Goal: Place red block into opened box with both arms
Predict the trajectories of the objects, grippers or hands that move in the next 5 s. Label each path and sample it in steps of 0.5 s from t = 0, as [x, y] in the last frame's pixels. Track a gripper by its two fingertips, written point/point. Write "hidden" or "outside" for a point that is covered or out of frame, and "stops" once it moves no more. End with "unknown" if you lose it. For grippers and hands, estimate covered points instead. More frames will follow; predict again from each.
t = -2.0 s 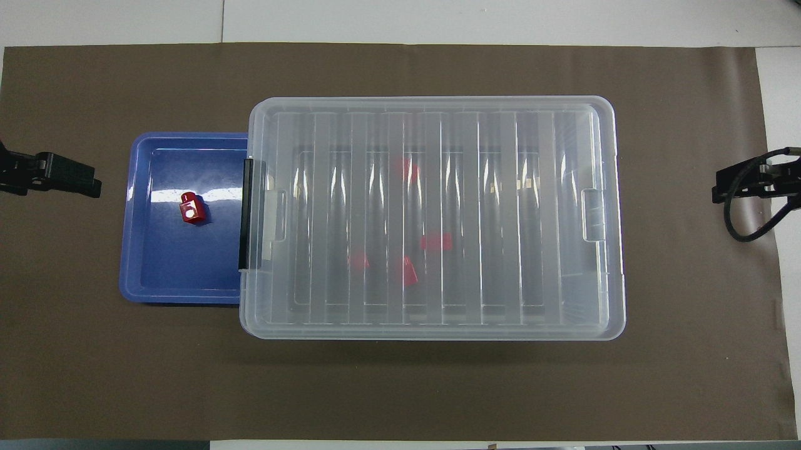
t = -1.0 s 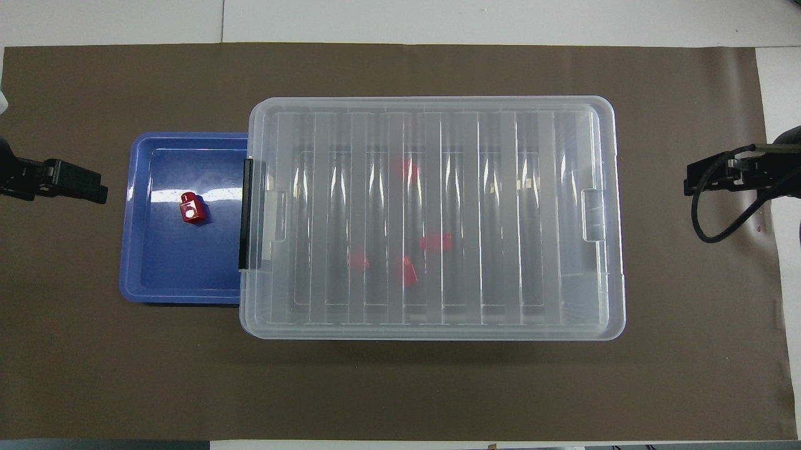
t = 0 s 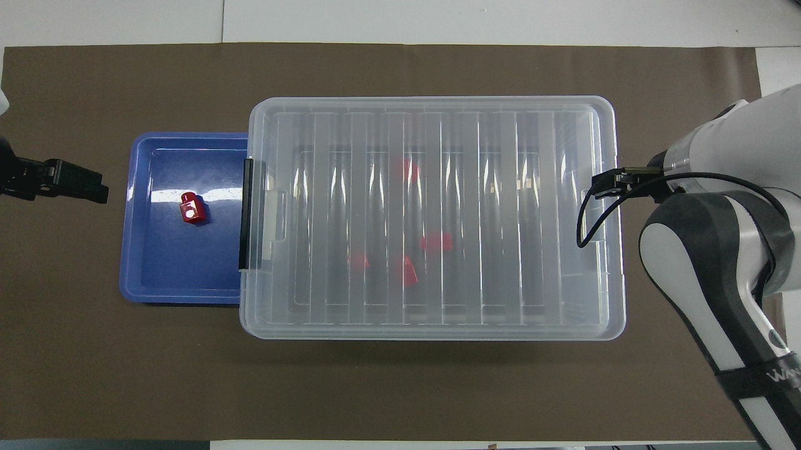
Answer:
clear plastic box lid: [433, 216] [433, 216] [442, 216] [479, 218] [504, 219] [524, 219] [532, 219] [555, 220] stops
red block: [192, 207] [192, 207] [192, 207] [192, 207] [192, 207] [192, 208] [194, 209] [192, 208] [184, 197] [153, 174] [223, 173]
robot's left gripper: [96, 193]/[29, 191] [95, 172]/[27, 171] [125, 155]/[64, 154] [176, 163]/[126, 164] [196, 188]/[151, 193] [203, 200]/[160, 207] [207, 203]/[165, 212] [200, 206]/[176, 211] [189, 198]/[174, 201] [157, 177]/[138, 180] [246, 181]/[225, 180]
robot's right gripper: [655, 194]/[601, 191] [651, 203]/[599, 200] [672, 202]/[619, 200] [700, 201]/[648, 201] [721, 200]/[669, 203] [748, 201]/[697, 206] [765, 202]/[714, 209] [779, 204]/[728, 212] [784, 197]/[731, 206] [757, 182]/[702, 190] [771, 192]/[710, 196]

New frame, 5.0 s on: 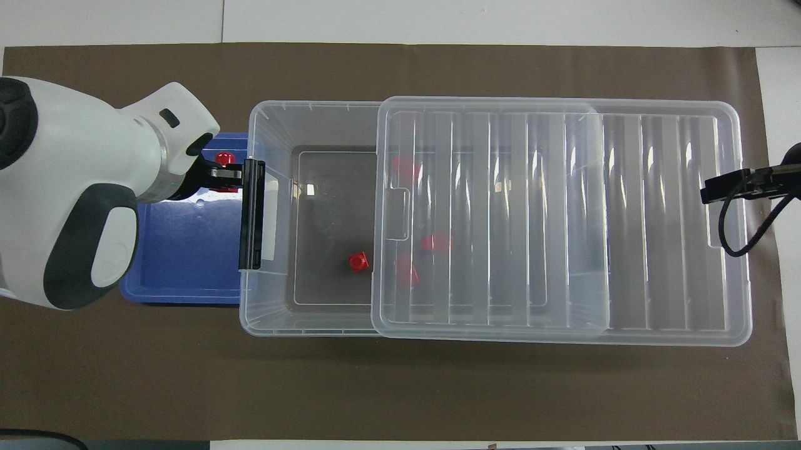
clear plastic box lid: [561, 220] [561, 220] [561, 220] [561, 220] [561, 220] [561, 220] [561, 220] [561, 220] [561, 220] [555, 219] [524, 217]
red block: [224, 172] [291, 191] [323, 201] stops
robot's left gripper: [247, 182]/[227, 180] [314, 197]/[295, 195] [326, 202]/[310, 200] [332, 204]/[316, 202] [342, 197]/[296, 193] [323, 205]/[271, 200] [245, 192]/[189, 196] [168, 178]/[110, 181] [107, 172]/[43, 172] [116, 178]/[52, 177] [114, 179]/[50, 178]
robot's right gripper: [772, 192]/[710, 196] [792, 198]/[727, 200] [800, 203]/[733, 202] [797, 205]/[731, 204] [788, 205]/[751, 206] [798, 210]/[797, 210] [795, 215]/[794, 215] [778, 220]/[777, 220] [754, 215]/[754, 215] [739, 212]/[738, 212] [710, 207]/[709, 207]

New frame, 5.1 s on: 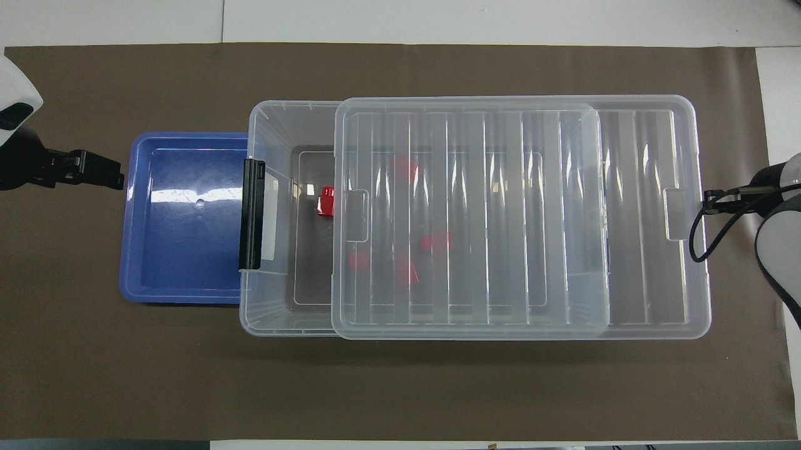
clear plastic box lid: [518, 216] [498, 216] [476, 216] [451, 216] [439, 216] stops
robot's right gripper: [707, 206]/[706, 206] [686, 205]/[685, 205] [663, 204]/[662, 204] [642, 204]/[641, 204] [630, 205]/[630, 205] [631, 205]/[630, 205] [659, 205]/[659, 205] [702, 225]/[692, 224] [777, 229]/[714, 218] [770, 227]/[705, 222] [784, 221]/[717, 218]

